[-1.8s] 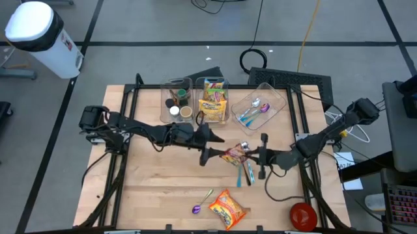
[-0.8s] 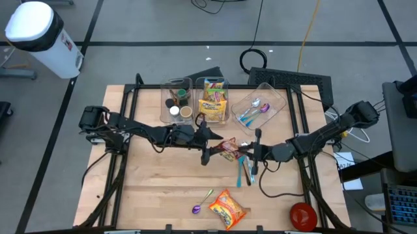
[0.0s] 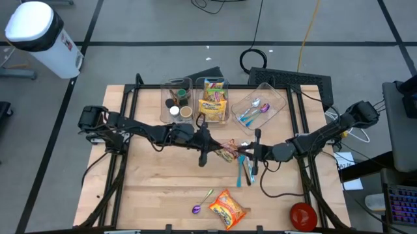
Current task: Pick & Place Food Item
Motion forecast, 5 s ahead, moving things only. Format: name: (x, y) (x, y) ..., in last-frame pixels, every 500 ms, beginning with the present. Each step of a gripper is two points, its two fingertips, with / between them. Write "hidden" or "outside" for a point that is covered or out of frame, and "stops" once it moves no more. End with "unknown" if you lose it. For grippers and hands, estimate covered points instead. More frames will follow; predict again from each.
red and yellow snack packet: (227, 151) (222, 125) (219, 110) (217, 96) (215, 87) stops
robot's left gripper: (224, 147)/(224, 147) (215, 121)/(215, 121) (210, 86)/(210, 86) (211, 83)/(211, 83) (206, 85)/(210, 87) (203, 79)/(211, 84) (216, 108)/(217, 117) (215, 168)/(211, 179) (215, 180)/(213, 190) (220, 186)/(216, 196) (224, 186)/(219, 197)
robot's right gripper: (235, 150)/(235, 149) (238, 157)/(239, 147) (241, 156)/(242, 146) (241, 156)/(242, 146) (241, 156)/(242, 146) (241, 156)/(242, 146) (241, 156)/(242, 146) (241, 156)/(242, 146) (241, 157)/(242, 147) (241, 157)/(242, 147) (242, 162)/(241, 152)

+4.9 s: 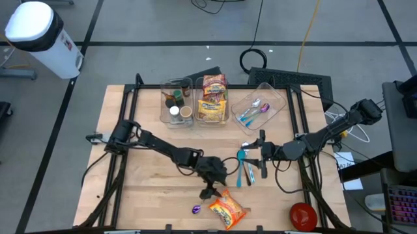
silver spoon with light blue handle: (248, 162) (248, 162) (248, 162) (248, 161) (248, 161) (251, 144) (256, 124) (262, 111) (262, 107) (256, 112) (255, 112)
teal plastic spoon: (240, 166) (240, 166) (240, 166) (240, 166) (241, 168) (241, 173) stops
robot's left gripper: (225, 187)/(221, 198) (215, 167)/(209, 180) (200, 143)/(200, 156) (201, 139)/(202, 151) (201, 138)/(202, 151) (201, 138)/(202, 151) (201, 138)/(203, 151) (201, 134)/(204, 146) stops
robot's right gripper: (241, 159)/(241, 149) (241, 172)/(240, 162) (246, 160)/(249, 154) (249, 163)/(251, 159) (253, 160)/(253, 159) (247, 145)/(247, 144) (257, 115)/(258, 115) (265, 101)/(266, 101) (259, 103)/(260, 103) (256, 103)/(261, 101) (244, 119)/(245, 113)

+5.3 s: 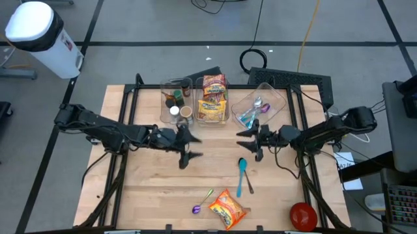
iridescent purple spoon: (202, 203) (202, 203) (202, 202) (204, 196) (205, 187) (210, 164) (213, 149) (215, 144) (218, 140) (218, 139) (240, 120)
robot's left gripper: (202, 141)/(203, 154) (197, 187)/(192, 199) (196, 203)/(190, 215) (199, 204)/(195, 211) (195, 197)/(194, 198) (204, 165)/(204, 165) (210, 150)/(210, 150) (213, 142)/(213, 142) (213, 141)/(213, 142) (214, 138)/(215, 141) (213, 138)/(214, 147)
robot's right gripper: (236, 140)/(236, 133) (236, 144)/(235, 137) (236, 144)/(235, 137) (236, 144)/(235, 137) (236, 145)/(235, 137) (236, 144)/(235, 137) (227, 152)/(227, 143) (215, 143)/(219, 133) (217, 138)/(218, 137) (217, 138)/(217, 138) (236, 120)/(236, 120)

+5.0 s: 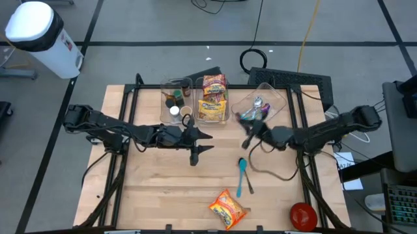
iridescent purple spoon: (240, 120) (247, 116) stops
teal plastic spoon: (241, 175) (241, 175) (241, 175) (241, 175) (241, 175) (241, 175) (241, 175) (241, 176) (244, 177) (242, 176) (235, 162)
robot's right gripper: (236, 120)/(236, 120) (252, 111)/(252, 111) (252, 110)/(255, 108) (249, 112)/(254, 107) (237, 141)/(239, 130) (241, 167)/(242, 158) (244, 166)/(246, 159) (243, 164)/(244, 160) (243, 162)/(243, 162) (240, 161)/(240, 161) (239, 146)/(239, 146)

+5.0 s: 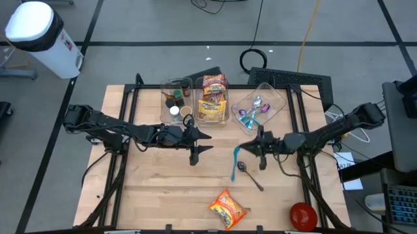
teal plastic spoon: (235, 162) (242, 120) (247, 117) (252, 114) stops
robot's right gripper: (239, 146)/(239, 146) (253, 109)/(253, 109) (269, 93)/(269, 93) (268, 102)/(268, 102) (268, 103)/(269, 103) (259, 107)/(265, 103) (249, 137)/(249, 129) (238, 165)/(239, 156) (238, 168)/(239, 159) (239, 169)/(240, 161) (240, 167)/(240, 165)

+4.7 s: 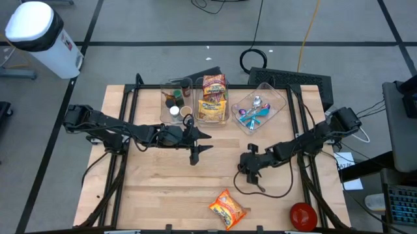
dark metal spoon: (250, 176) (250, 176) (249, 152) (251, 118) (257, 108) (257, 115) stops
robot's left gripper: (212, 137)/(213, 146) (212, 137)/(213, 146) (212, 137)/(213, 146) (212, 137)/(213, 146) (212, 137)/(213, 146) (212, 137)/(213, 146) (217, 161)/(217, 169) (223, 193)/(221, 200) (224, 189)/(222, 197) (222, 179)/(222, 187) (220, 185)/(220, 193)
robot's right gripper: (240, 169)/(240, 164) (239, 167)/(239, 167) (232, 157)/(232, 157) (253, 106)/(253, 106) (266, 94)/(266, 94) (263, 101)/(267, 99) (250, 108)/(257, 101) (240, 123)/(244, 114) (238, 132)/(242, 122) stops

